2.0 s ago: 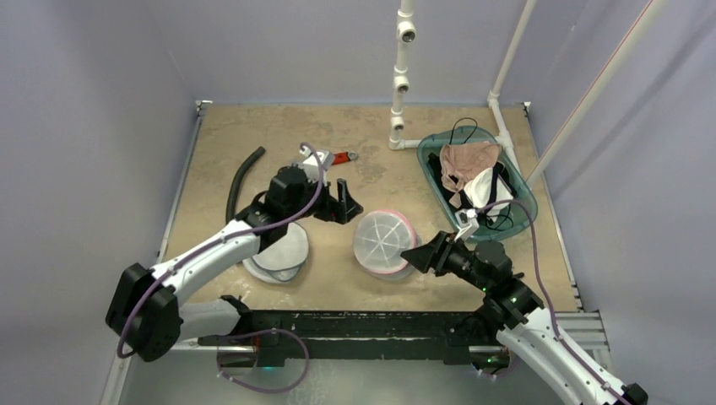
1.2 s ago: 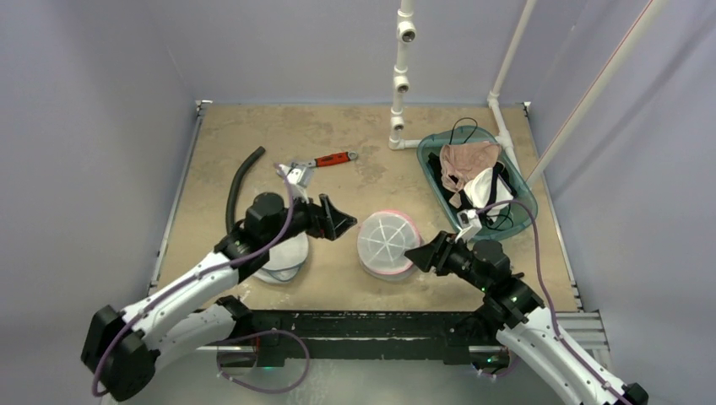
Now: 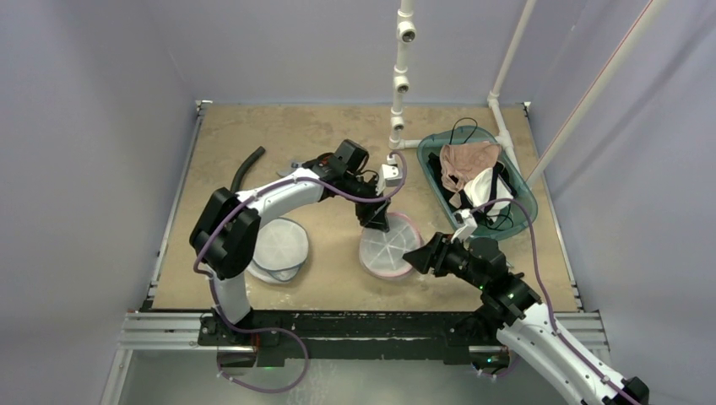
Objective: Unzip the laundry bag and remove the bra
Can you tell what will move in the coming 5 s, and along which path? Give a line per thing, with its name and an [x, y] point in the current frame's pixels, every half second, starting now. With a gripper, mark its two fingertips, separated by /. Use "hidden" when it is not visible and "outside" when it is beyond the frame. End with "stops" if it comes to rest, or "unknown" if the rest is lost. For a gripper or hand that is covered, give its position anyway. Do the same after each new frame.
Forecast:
white mesh laundry bag with pink trim: [389, 245] [389, 243] [380, 238] [371, 234] [338, 239] [337, 239] [337, 239] [338, 239] [338, 238] stops
robot's left gripper: [388, 216]/[389, 230] [384, 218]/[385, 220] [337, 181]/[338, 181] [346, 227]/[347, 226] [315, 246]/[328, 233] [296, 223]/[324, 215] [301, 220]/[323, 212] [320, 229]/[323, 227] [325, 225]/[326, 224] [327, 220]/[327, 219] [327, 215]/[328, 214]
robot's right gripper: [404, 255]/[415, 255] [405, 250]/[418, 248] [406, 235]/[419, 232] [401, 235]/[408, 238] [403, 244]/[414, 248] [387, 258]/[398, 258] [372, 259]/[384, 257] [357, 265]/[370, 259] [355, 252]/[367, 245] [350, 256]/[362, 248] [347, 255]/[357, 247]

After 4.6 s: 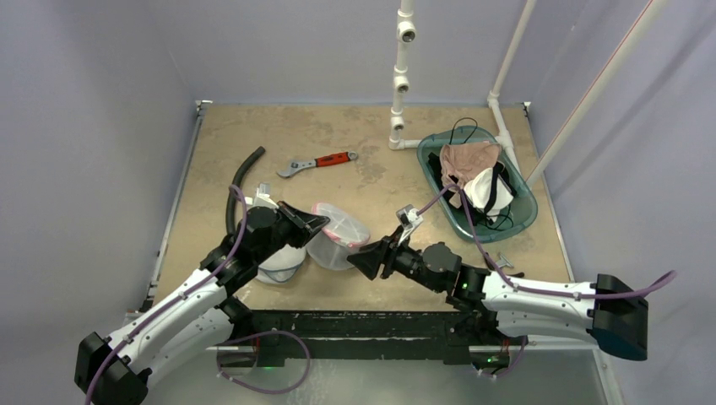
white mesh laundry bag with pink trim: [337, 236] [335, 232] [334, 228] [334, 226] [335, 227] [336, 227] [337, 227] [340, 227] [345, 227] [363, 228] [380, 227]
robot's left gripper: [327, 219]/[328, 218] [327, 210]/[328, 209] [327, 206]/[327, 205] [327, 205]/[327, 204] [328, 206]/[328, 205] [327, 206]/[328, 205] [327, 206]/[327, 205] [327, 206]/[328, 205] [336, 208]/[336, 207] [359, 209]/[360, 208] [346, 214]/[365, 211]
robot's right gripper: [348, 256]/[359, 249] [348, 254]/[359, 247] [347, 252]/[354, 244] [343, 249]/[351, 242] [342, 243]/[347, 238] [344, 238]/[347, 236] [346, 236]/[347, 235] [349, 236]/[349, 236] [372, 237]/[372, 237] [395, 240]/[395, 240] [391, 252]/[391, 252]

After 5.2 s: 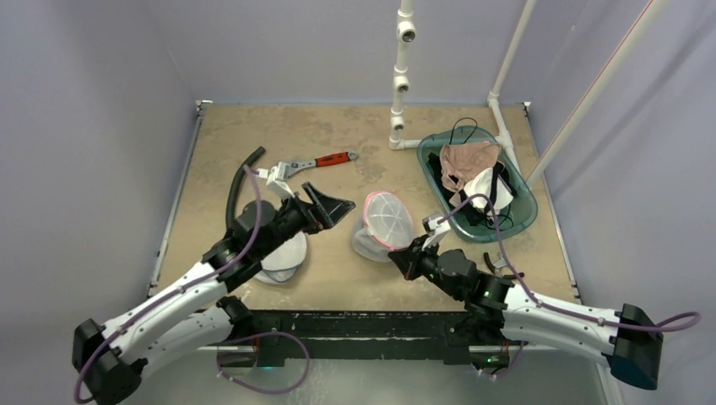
white mesh laundry bag with pink trim: [383, 227] [383, 227] [383, 227] [375, 224] [369, 214] [389, 211] [400, 220] [402, 220] [394, 220] [377, 219] [368, 215]
robot's left gripper: [337, 210]/[355, 205] [365, 253]/[382, 244] [375, 242]/[383, 237] [366, 220]/[367, 219] [354, 212]/[355, 212] [383, 193]/[384, 194] [342, 213]/[363, 216] [383, 226]/[404, 222] [390, 231]/[397, 228] [377, 215]/[378, 215] [362, 200]/[363, 200]
robot's right gripper: [389, 253]/[389, 253] [388, 252]/[388, 252] [386, 254]/[386, 254] [384, 247]/[384, 247] [394, 241]/[394, 241] [403, 235]/[403, 235] [393, 247]/[393, 247] [393, 247]/[393, 247] [392, 247]/[392, 247] [394, 241]/[394, 241] [403, 235]/[403, 235]

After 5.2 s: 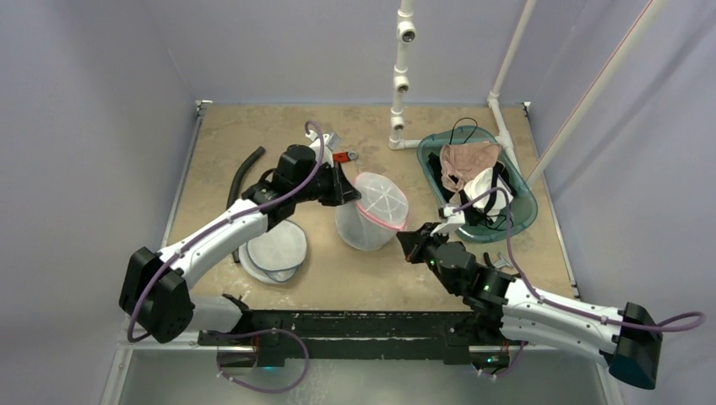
white mesh laundry bag with pink trim: [371, 211] [370, 221] [371, 222] [372, 223] [375, 229] [366, 220] [365, 224] stops
robot's left gripper: [358, 194]/[359, 195] [332, 211]/[347, 206] [364, 256]/[381, 246] [366, 237]/[375, 229] [364, 216]/[365, 215] [350, 205]/[351, 204] [344, 200]/[347, 198] [337, 219]/[349, 208] [374, 266]/[393, 252] [369, 246]/[383, 230] [373, 223]/[374, 222]
robot's right gripper: [399, 232]/[399, 232] [392, 240]/[392, 240] [391, 241]/[391, 241] [386, 244]/[386, 244] [376, 237]/[376, 237] [386, 235]/[386, 235] [393, 232]/[393, 232] [395, 235]/[395, 235] [393, 237]/[393, 237] [388, 238]/[388, 238] [384, 239]/[384, 239]

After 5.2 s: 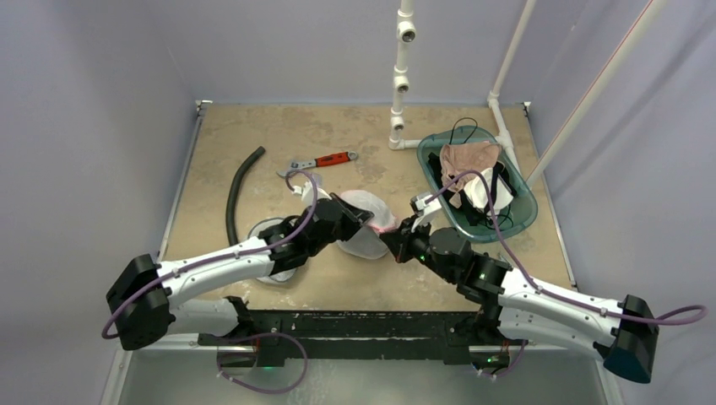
white mesh laundry bag with pink trim: [364, 225] [364, 222] [362, 225] [355, 229] [350, 231] stops
robot's left gripper: [369, 214]/[370, 213] [360, 210]/[361, 209] [353, 218]/[362, 214] [313, 211]/[336, 208] [329, 221]/[341, 218] [328, 253]/[329, 253] [330, 247]/[332, 247] [314, 235]/[330, 230] [313, 225]/[326, 213] [315, 230]/[320, 215] [317, 217]/[318, 212]
robot's right gripper: [381, 234]/[381, 234] [387, 233]/[387, 233] [386, 239]/[397, 237] [382, 246]/[403, 240] [374, 220]/[396, 218] [373, 208]/[391, 211] [357, 198]/[370, 199] [361, 197]/[375, 196] [363, 203]/[379, 197] [367, 217]/[383, 211] [370, 221]/[386, 214]

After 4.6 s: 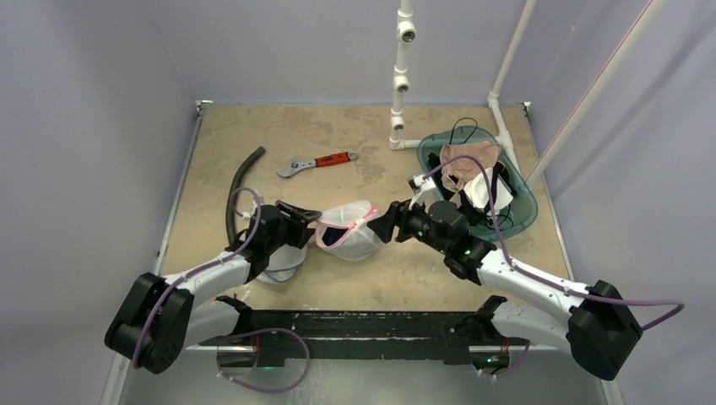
white mesh laundry bag with pink trim: [349, 230] [349, 227] [345, 216] [355, 230] [363, 255] [364, 257] [364, 257] [364, 257] [370, 259] [377, 262] [379, 261]
navy and red bra: [341, 236] [342, 235] [339, 229] [341, 229] [343, 238] [343, 238] [343, 239] [342, 240] [347, 243] [355, 246] [359, 249]
robot's left gripper: [315, 227]/[319, 213] [319, 205]/[319, 204] [323, 172]/[324, 172] [373, 226]/[374, 228] [373, 257]/[388, 287] [318, 216]/[343, 221] [307, 234]/[325, 230] [320, 237]/[321, 237] [334, 243]/[335, 243] [335, 244]/[336, 244] [339, 250]/[340, 250]
robot's right gripper: [368, 222]/[384, 216] [373, 220]/[388, 213] [383, 217]/[401, 210] [406, 213]/[426, 210] [416, 214]/[437, 211] [380, 227]/[397, 222] [366, 224]/[383, 219] [345, 239]/[362, 230] [356, 248]/[373, 241] [349, 252]/[367, 245] [351, 263]/[370, 259]

